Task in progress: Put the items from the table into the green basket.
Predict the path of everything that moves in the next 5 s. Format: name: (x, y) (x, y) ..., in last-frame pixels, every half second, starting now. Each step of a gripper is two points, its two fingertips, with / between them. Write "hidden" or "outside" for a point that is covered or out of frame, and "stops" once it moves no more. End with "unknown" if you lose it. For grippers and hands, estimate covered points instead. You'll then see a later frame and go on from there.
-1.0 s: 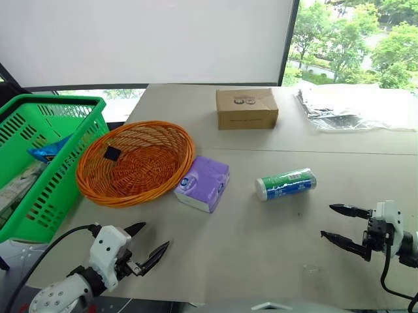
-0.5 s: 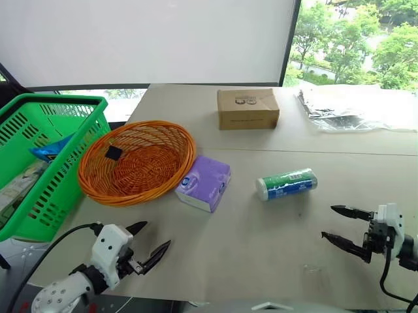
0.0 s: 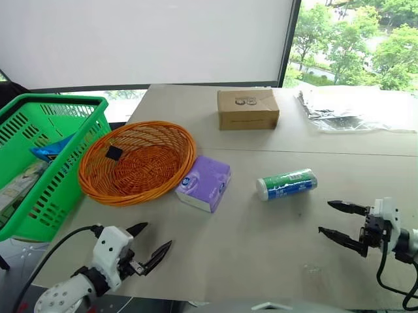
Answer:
orange wicker basket: (137, 163) (148, 158) (147, 157) (142, 149) (156, 66) (217, 72) (181, 77) (208, 92) (209, 93) (210, 92) (214, 83)
purple tissue pack: (204, 183) (211, 182) (211, 182) (210, 182) (204, 181) (194, 185) (171, 194) (188, 186) (188, 187) (186, 183) (56, 104)
roll in green and blue wrapper: (287, 185) (294, 186) (294, 186) (291, 186) (284, 183) (276, 181) (252, 177) (266, 178) (266, 179) (266, 178) (271, 179)
left gripper: (148, 222)/(172, 240) (148, 189)/(169, 216) (145, 183)/(162, 203) (150, 177)/(158, 186) (158, 95)/(166, 99) (223, 83)/(227, 91) (166, 108)/(188, 123) (171, 186)/(194, 192) (173, 188)/(187, 192) (172, 185)/(180, 186) (43, 108)/(52, 112)
right gripper: (327, 202)/(318, 228) (319, 196)/(313, 224) (310, 188)/(304, 218) (303, 181)/(297, 213) (301, 165)/(293, 196) (305, 164)/(293, 192) (319, 170)/(305, 198) (314, 170)/(304, 198) (313, 175)/(304, 204) (310, 175)/(302, 205) (279, 149)/(272, 179)

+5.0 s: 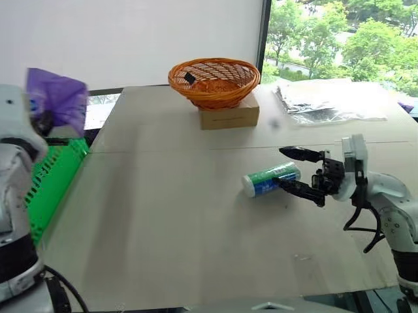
orange wicker basket: (214, 83) (251, 84) (233, 84) (215, 85) (211, 85) (210, 85) (209, 86) (208, 86) (207, 87) (209, 86) (212, 85)
purple tissue pack: (56, 104) (8, 140) hidden hidden hidden hidden hidden hidden (12, 225) (13, 222) (14, 217)
roll in green and blue wrapper: (271, 179) (295, 186) (282, 181) (270, 177) (265, 174) (265, 174) (249, 167) (223, 157) (198, 147) (120, 147) (0, 151)
left gripper: (43, 108)/(52, 112) (2, 147)/(7, 152) (72, 158)/(80, 176) (142, 169)/(153, 199) (157, 170)/(171, 203) (165, 171)/(178, 204) (176, 165)/(188, 192) (184, 152)/(198, 170) (193, 139)/(209, 147) outside outside
right gripper: (279, 149)/(272, 179) (255, 132)/(248, 164) (267, 144)/(264, 173) (279, 156)/(280, 183) (277, 157)/(280, 183) (275, 160)/(278, 178) (262, 159)/(263, 176) (241, 157)/(240, 175) (220, 154)/(216, 174) (231, 139)/(229, 170) (258, 119)/(259, 153)

